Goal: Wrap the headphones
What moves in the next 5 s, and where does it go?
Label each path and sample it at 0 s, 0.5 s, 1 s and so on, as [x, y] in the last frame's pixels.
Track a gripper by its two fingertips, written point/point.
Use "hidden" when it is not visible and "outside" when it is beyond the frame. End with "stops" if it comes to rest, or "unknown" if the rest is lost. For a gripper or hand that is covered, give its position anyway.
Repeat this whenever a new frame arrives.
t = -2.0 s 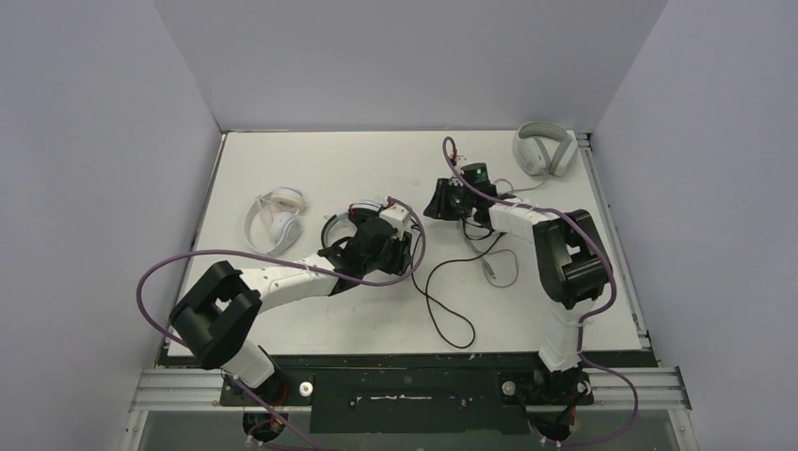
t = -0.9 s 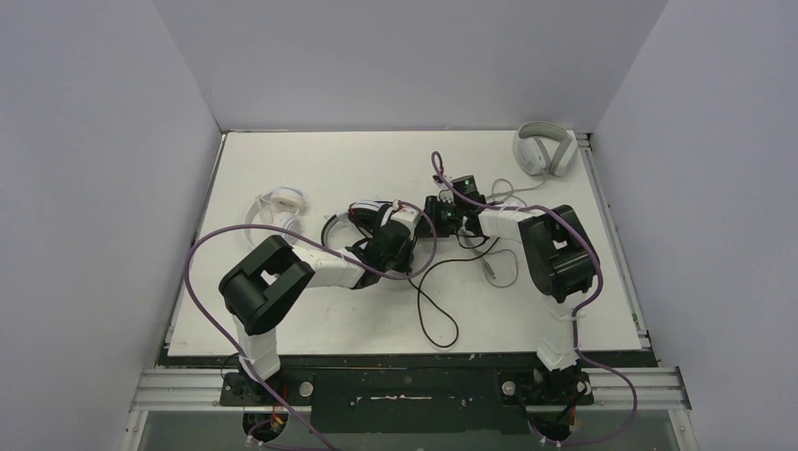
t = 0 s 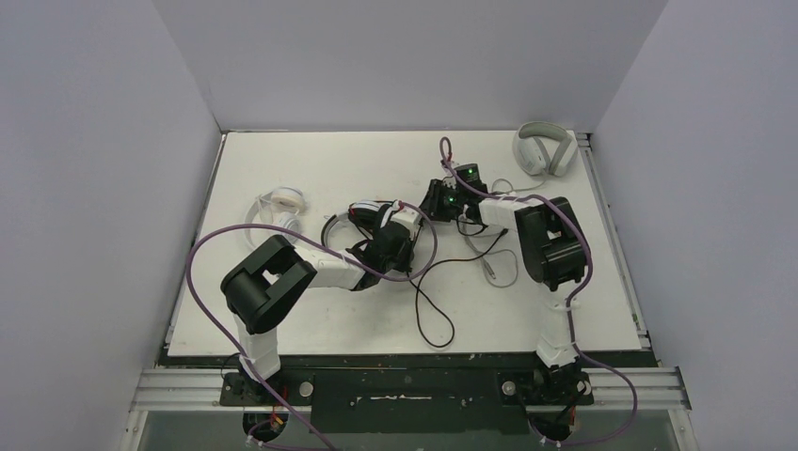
black headphone cable: [443, 265] [442, 265] [442, 265] [441, 264] [441, 267] [441, 262] [441, 261] [441, 260] [440, 251] stops
robot's left gripper: [411, 255]/[412, 255] [409, 252]/[410, 252] [408, 252]/[410, 252] [409, 252]/[411, 253] [408, 255]/[413, 257] [398, 235]/[411, 238] [394, 211]/[402, 213] [404, 225]/[410, 226] [410, 246]/[416, 248] [394, 232]/[405, 238] [402, 213]/[413, 219]
robot's right gripper: [414, 216]/[421, 218] [411, 237]/[417, 238] [422, 222]/[430, 224] [407, 228]/[414, 229] [410, 234]/[412, 234] [413, 215]/[415, 215] [411, 216]/[413, 215] [411, 217]/[413, 217] [411, 206]/[413, 206] stops

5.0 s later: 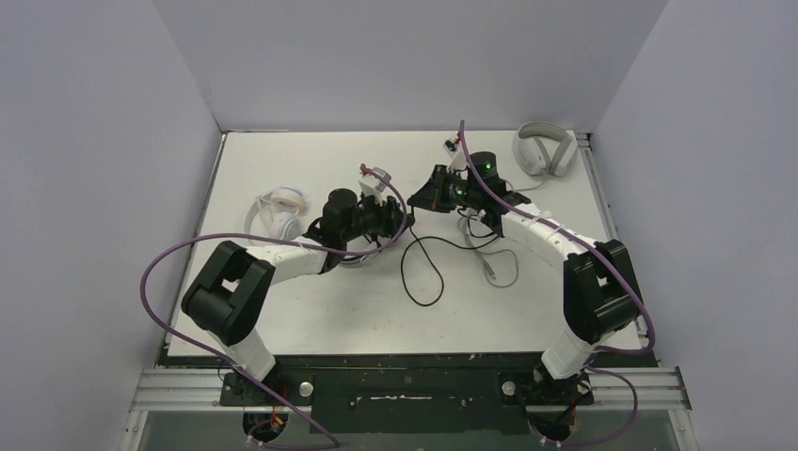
black headphone cable: [438, 245] [439, 245] [439, 244] [437, 242] [435, 237] [431, 231] [425, 227] [425, 228] [429, 230] stops
robot's left gripper: [403, 213]/[414, 218] [416, 213]/[417, 213] [412, 206]/[414, 207] [410, 204]/[411, 204] [407, 201]/[408, 201] [391, 179]/[392, 179] [374, 182]/[375, 182] [387, 186]/[388, 186] [392, 188]/[393, 188] [375, 170]/[386, 168] [394, 222]/[407, 221]
robot's right gripper: [409, 202]/[410, 203] [408, 202]/[413, 202] [421, 212]/[429, 213] [405, 223]/[412, 224] [406, 219]/[409, 220] [413, 230]/[415, 230] [407, 223]/[417, 224] [390, 205]/[399, 206] [401, 217]/[403, 217] [414, 216]/[416, 217] [413, 216]/[415, 217]

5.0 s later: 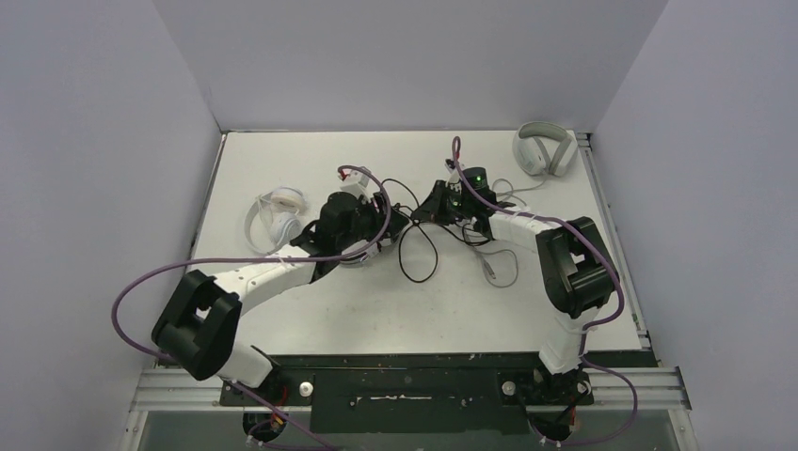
black headphone cable: [431, 230] [431, 230] [431, 230] [431, 230] [426, 220] [414, 205] [416, 206] [428, 215] [434, 219] stops
robot's left gripper: [394, 221]/[407, 220] [397, 219]/[409, 212] [399, 211]/[407, 204] [403, 213]/[409, 206] [396, 201]/[398, 200] [339, 155]/[341, 154] [349, 176]/[369, 174] [377, 208]/[393, 209] [393, 218]/[408, 222] [371, 231]/[386, 233] [347, 223]/[360, 223]
robot's right gripper: [413, 216]/[415, 216] [413, 214]/[415, 215] [414, 213]/[415, 214] [414, 213]/[416, 213] [414, 215]/[416, 215] [412, 212]/[414, 213] [416, 219]/[422, 221] [417, 217]/[424, 218] [417, 228]/[431, 229] [409, 241]/[421, 231] [399, 245]/[408, 234]

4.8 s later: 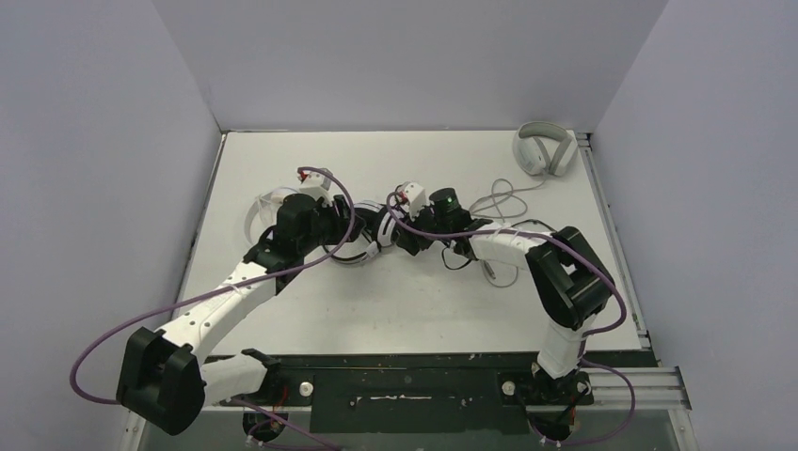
black headphone cable: [439, 222] [444, 222] [461, 222] [459, 221] [456, 221] [456, 219] [452, 211] [443, 199] stops
robot's left gripper: [350, 222]/[364, 222] [347, 226]/[360, 225] [355, 228]/[366, 228] [392, 223]/[405, 228] [411, 185]/[426, 198] [425, 182]/[431, 188] [422, 177]/[423, 178] [422, 150]/[424, 150] [424, 167]/[426, 167] [424, 166]/[426, 166] [385, 176]/[404, 173]
robot's right gripper: [398, 243]/[408, 231] [408, 244]/[411, 240] [421, 229]/[423, 228] [440, 202]/[442, 200] [435, 190]/[437, 189] [436, 188]/[438, 186] [448, 183]/[450, 182] [441, 193]/[454, 187] [410, 202]/[425, 191] [412, 207]/[421, 201] [421, 191]/[424, 189]

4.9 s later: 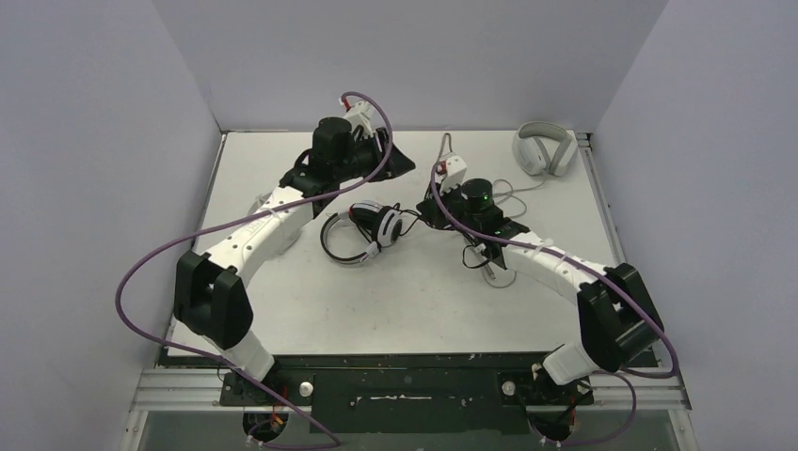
black headphone cable: [446, 202] [440, 197] [452, 202] [454, 189] [455, 199] [455, 199] [456, 207] [457, 210] [457, 196] [456, 198] [461, 208]
robot's left gripper: [403, 167]/[413, 165] [370, 196]/[387, 198] [399, 201]/[419, 217] [438, 198]/[455, 218] [450, 191]/[461, 202] [454, 192]/[467, 207] [455, 190]/[456, 191] [447, 182]/[471, 206] [459, 187]/[479, 205] [452, 164]/[453, 165] [466, 168]/[468, 169]
robot's right gripper: [418, 206]/[420, 204] [436, 149]/[439, 148] [437, 149]/[440, 149] [460, 133]/[462, 132] [463, 135]/[465, 134] [464, 137]/[466, 136] [466, 154]/[469, 153] [466, 148]/[468, 147] [466, 133]/[468, 133] [477, 139]/[479, 138] [485, 161]/[488, 161]

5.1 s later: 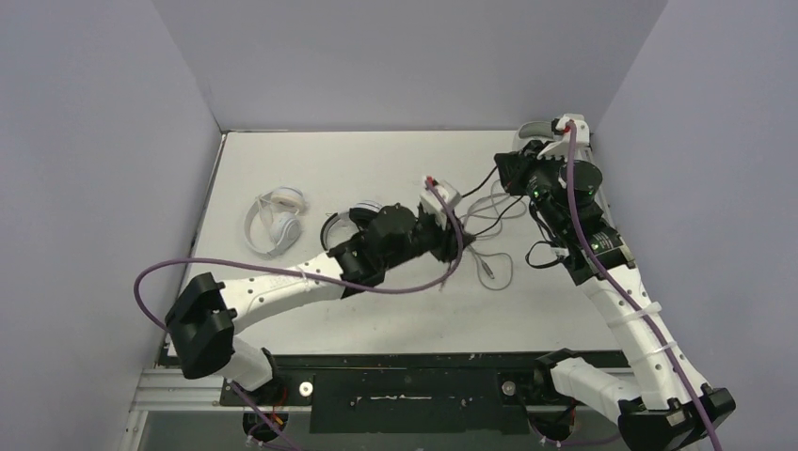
black headphone cable: [466, 206] [459, 229] [447, 221] [444, 223] stops
robot's left gripper: [463, 226]/[474, 236] [363, 251]/[401, 263] [291, 262]/[326, 247] [291, 278]/[324, 260] [289, 273]/[322, 255] [286, 270]/[320, 253] [299, 266]/[331, 249] [304, 274]/[336, 257] [310, 268]/[337, 252] [319, 259]/[336, 247] [325, 252]/[327, 251]
robot's right gripper: [498, 155]/[501, 156] [500, 189]/[504, 189] [470, 210]/[507, 207] [475, 195]/[511, 200] [495, 136]/[522, 146] [502, 148]/[534, 161] [477, 202]/[514, 210] [480, 213]/[518, 216] [475, 209]/[512, 216] [481, 204]/[518, 211] [477, 201]/[514, 206]

